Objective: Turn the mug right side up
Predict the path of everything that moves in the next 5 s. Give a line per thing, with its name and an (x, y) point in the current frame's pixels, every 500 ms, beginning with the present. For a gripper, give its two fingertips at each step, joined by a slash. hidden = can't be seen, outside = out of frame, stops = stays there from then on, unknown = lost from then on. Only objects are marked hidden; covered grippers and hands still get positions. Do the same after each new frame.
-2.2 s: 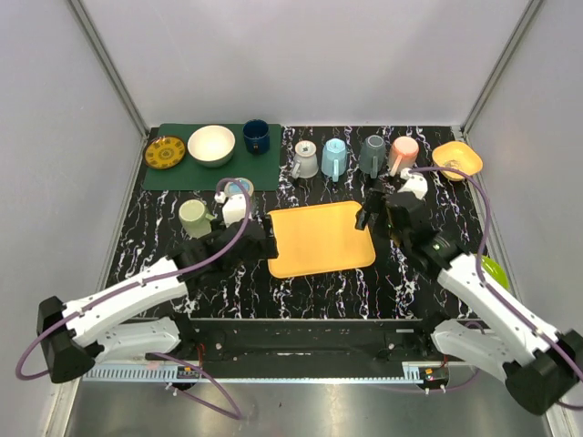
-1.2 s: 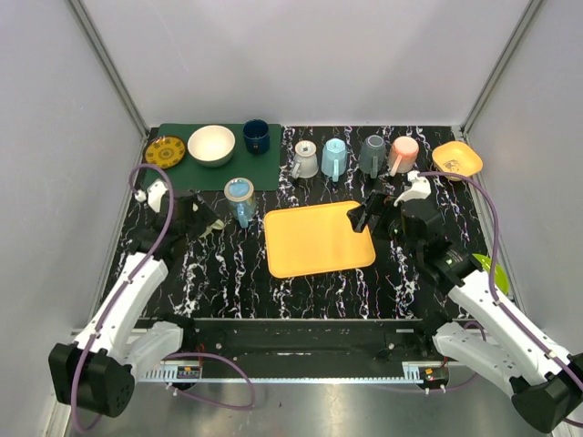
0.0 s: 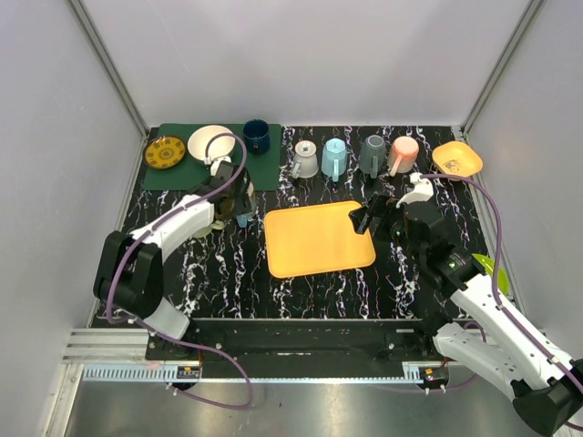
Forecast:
blue butterfly mug: (240, 198) (240, 197) (241, 196) (253, 188) (283, 175) (309, 178) (314, 173) (313, 171) (310, 170) (308, 173) (307, 186)
robot's left gripper: (226, 214)/(245, 209) (235, 210)/(247, 207) (239, 209)/(243, 208) (241, 197)/(246, 195) (280, 195)/(282, 193) (301, 194)/(301, 193) (305, 195)/(305, 194) (306, 194)/(306, 193) (306, 195)/(306, 195) (305, 198)/(305, 198) (298, 215)/(298, 213)
robot's right gripper: (352, 212)/(381, 217) (352, 213)/(380, 218) (352, 214)/(380, 218) (352, 217)/(381, 221) (324, 225)/(340, 223) (313, 223)/(319, 219) (307, 207)/(312, 205) (309, 201)/(312, 199) (312, 199)/(313, 198) (311, 200)/(312, 200) (317, 207)/(319, 206)

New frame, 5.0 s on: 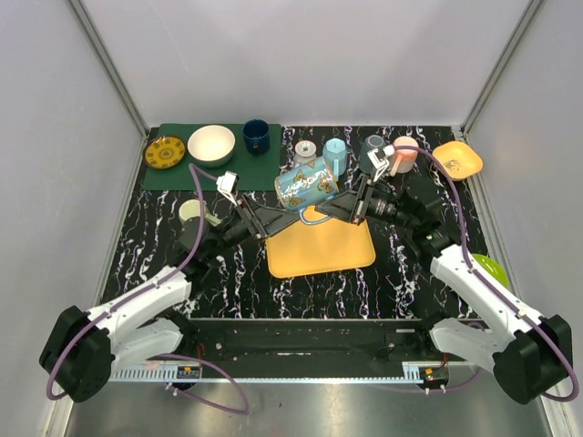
blue butterfly mug: (307, 186) (331, 193) (360, 195) (361, 203) (352, 204) stops
robot's left gripper: (298, 215)/(298, 213) (285, 224)/(287, 221) (265, 236)/(272, 233) (253, 246)/(262, 243) (252, 248)/(261, 245) (252, 251)/(262, 247) (233, 245)/(249, 237) (208, 231)/(221, 219) (207, 231)/(216, 218) (195, 243)/(205, 230) (199, 233)/(213, 221)
robot's right gripper: (317, 207)/(319, 206) (328, 206)/(331, 206) (374, 208)/(380, 210) (362, 216)/(369, 215) (351, 216)/(357, 215) (345, 213)/(358, 213) (345, 191)/(374, 193) (348, 196)/(376, 198) (349, 202)/(375, 203) stops

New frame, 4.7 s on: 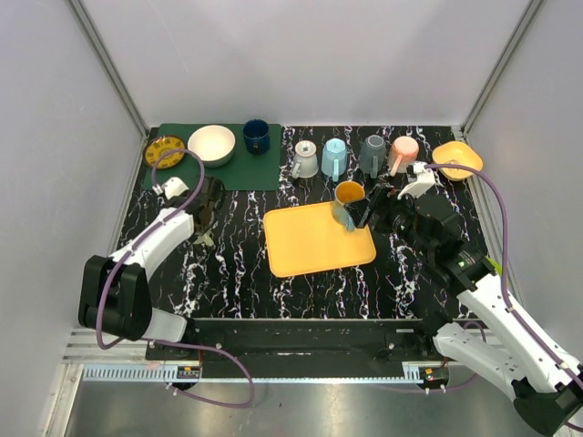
light green mug: (195, 221) (195, 220) (194, 220) (191, 219) (204, 218) (229, 204) (276, 185) (288, 182) (289, 179) (288, 179) (319, 184)
robot's left gripper: (194, 234)/(207, 221) (200, 232)/(211, 223) (195, 233)/(205, 224) (199, 227)/(201, 226) (207, 228)/(209, 226) (233, 219)/(234, 218) (272, 202)/(272, 201) (284, 204)/(284, 204) (287, 203)/(287, 202) (288, 204)/(288, 203) (254, 220)/(262, 215)
robot's right gripper: (347, 204)/(372, 205) (348, 205)/(373, 205) (347, 207)/(372, 207) (346, 207)/(372, 207) (345, 208)/(369, 208) (323, 218)/(340, 216) (297, 211)/(299, 214) (295, 209)/(295, 211) (289, 213)/(289, 214) (290, 213)/(291, 213) (324, 218)/(327, 218)

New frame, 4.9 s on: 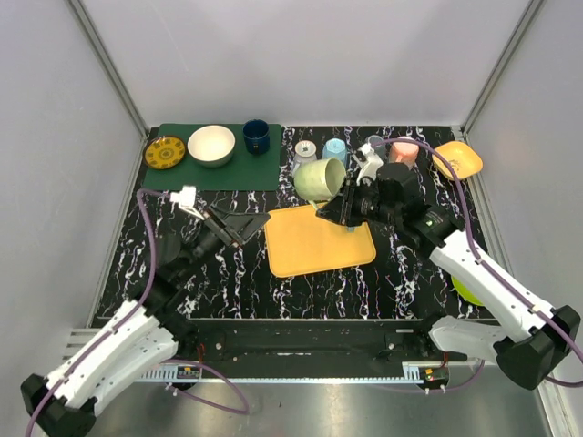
light green mug: (320, 180) (318, 214) (313, 212) (314, 211) stops
robot's left gripper: (262, 216)/(268, 213) (239, 242)/(252, 233) (240, 252)/(254, 243) (239, 253)/(253, 244) (239, 255)/(254, 245) (237, 230)/(256, 222) (249, 168)/(265, 164) (275, 160)/(290, 165) (277, 158)/(298, 167) (288, 159)/(308, 169) (297, 156)/(306, 161)
robot's right gripper: (319, 212)/(322, 212) (325, 241)/(329, 240) (319, 235)/(322, 235) (322, 235)/(326, 234) (317, 233)/(337, 227) (309, 196)/(337, 192) (332, 204)/(359, 199) (333, 204)/(359, 200) (334, 210)/(360, 206) stops

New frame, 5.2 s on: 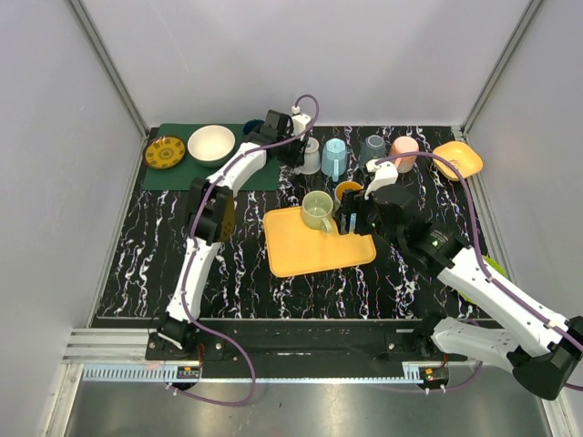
white footed mug: (308, 156) (306, 159) (299, 166) (285, 161) (281, 132) (299, 160) (302, 166) (301, 164) (296, 159) (293, 160) (295, 175)
robot's left gripper: (298, 159)/(304, 162) (301, 162)/(301, 162) (292, 176)/(292, 176) (280, 172)/(281, 172) (271, 139)/(272, 139) (292, 178)/(293, 178) (294, 185)/(294, 185) (295, 185)/(295, 185) (293, 182)/(293, 182) (293, 184)/(293, 184) (259, 196)/(262, 202)
robot's right gripper: (335, 214)/(361, 209) (335, 214)/(361, 210) (333, 215)/(359, 211) (333, 216)/(358, 213) (324, 209)/(347, 207) (311, 207)/(319, 201) (299, 206)/(302, 201) (300, 196)/(301, 193) (299, 187)/(298, 185) (297, 188)/(297, 187) (307, 196)/(309, 195)

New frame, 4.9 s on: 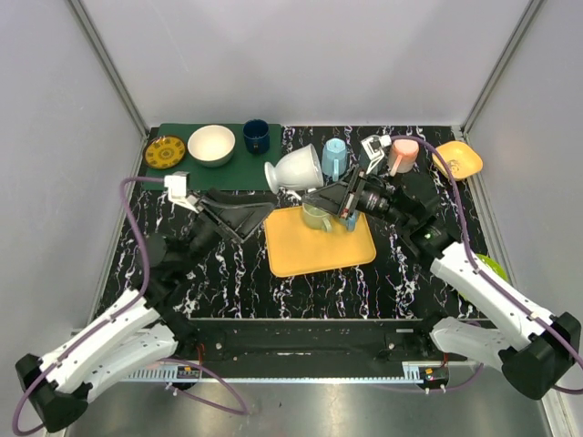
white footed mug: (295, 171) (292, 193) (287, 212) stops
robot's left gripper: (271, 195)/(273, 202) (233, 223)/(246, 219) (218, 238)/(234, 229) (215, 241)/(231, 231) (216, 243)/(232, 233) (218, 241)/(234, 232) (231, 242)/(248, 233) (231, 246)/(249, 238) (233, 247)/(252, 240) (235, 247)/(255, 240) (239, 247)/(258, 241)
robot's right gripper: (304, 196)/(305, 196) (301, 213)/(305, 212) (297, 225)/(301, 223) (295, 225)/(299, 224) (290, 227)/(303, 222) (311, 177)/(337, 173) (403, 159)/(426, 167) (396, 157)/(416, 162) (395, 157)/(409, 162) (397, 159)/(406, 162) (402, 159)/(406, 160)

